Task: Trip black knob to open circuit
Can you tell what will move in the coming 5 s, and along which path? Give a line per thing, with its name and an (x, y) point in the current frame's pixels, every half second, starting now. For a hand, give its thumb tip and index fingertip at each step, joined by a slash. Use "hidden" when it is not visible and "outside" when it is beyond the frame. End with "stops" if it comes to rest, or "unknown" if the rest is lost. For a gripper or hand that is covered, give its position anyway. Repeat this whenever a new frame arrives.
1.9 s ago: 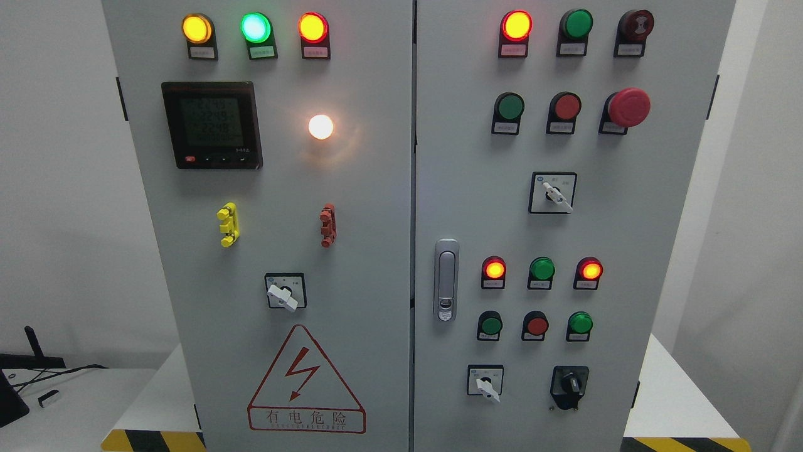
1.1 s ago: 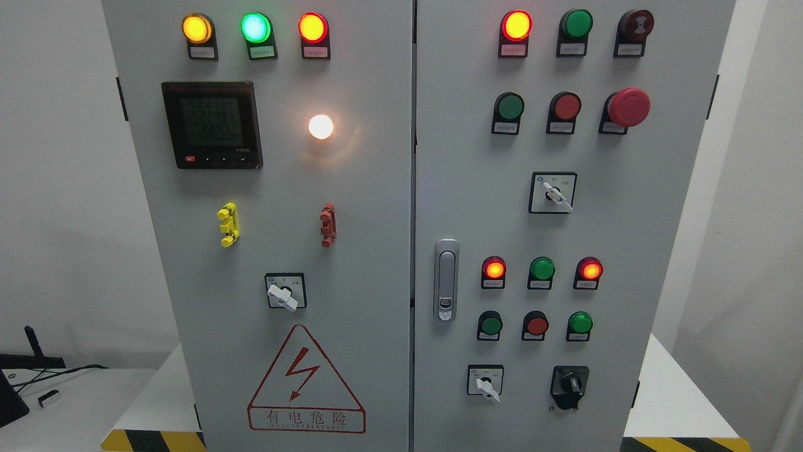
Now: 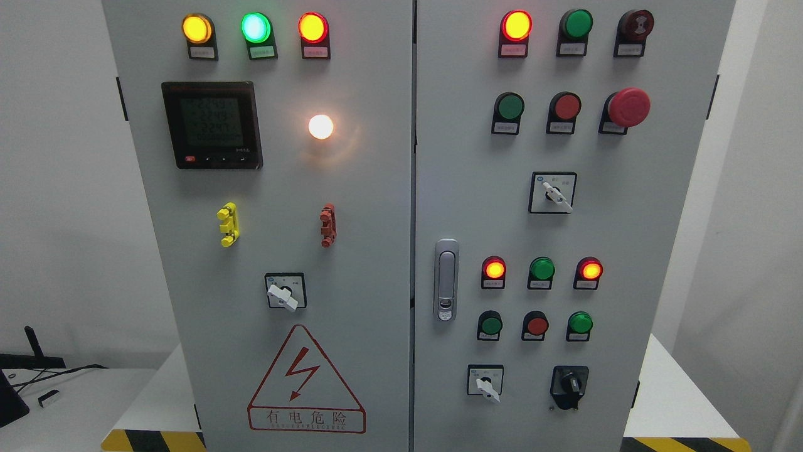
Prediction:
five-fingered robot hand: outside outside outside outside outside outside outside outside (653, 450)/(657, 443) (637, 436)/(640, 428) (620, 422)/(624, 413)

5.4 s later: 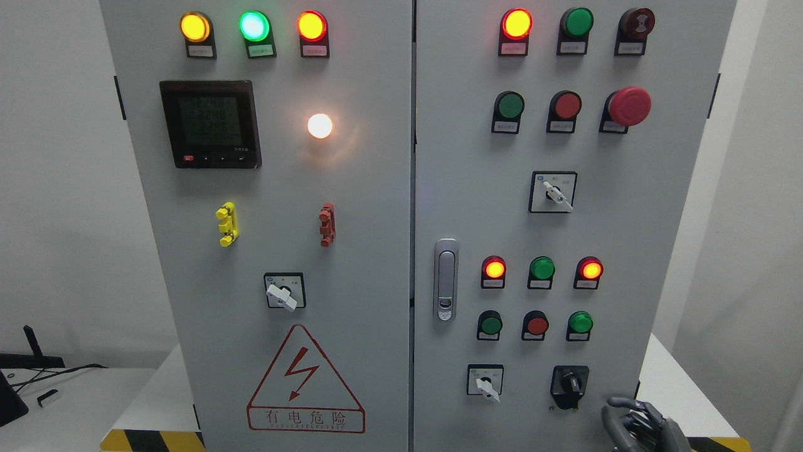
five-fingered robot hand: (606, 411)/(610, 401) (591, 412)/(594, 402) (585, 411)/(587, 401) (581, 410)/(582, 401) (579, 409)/(580, 401) (577, 409)/(579, 401) (574, 409)/(578, 400) (570, 409)/(576, 399) (563, 409)/(571, 398) (558, 408)/(567, 398) (555, 408)/(563, 398)

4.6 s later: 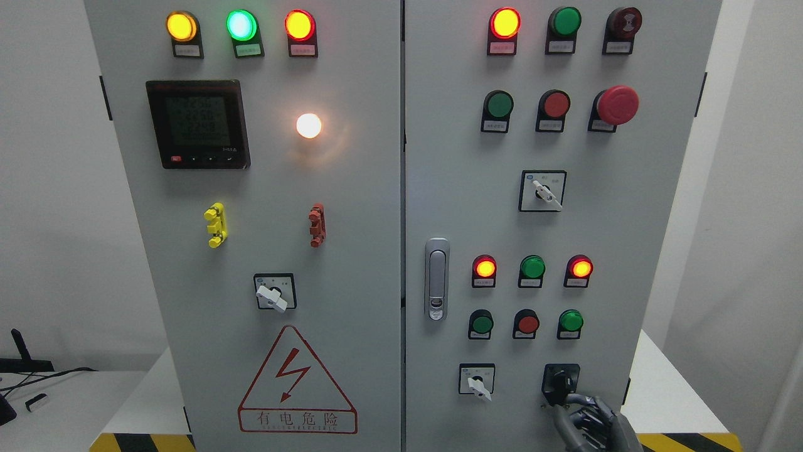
five-fingered robot hand: (557, 408)/(566, 398) (555, 408)/(562, 398) (553, 408)/(558, 399) (551, 408)/(555, 399) (550, 408)/(554, 399) (550, 408)/(554, 399) (551, 409)/(554, 400) (558, 412)/(560, 402) (569, 413)/(570, 403) (584, 422)/(583, 413) (600, 446)/(597, 436)

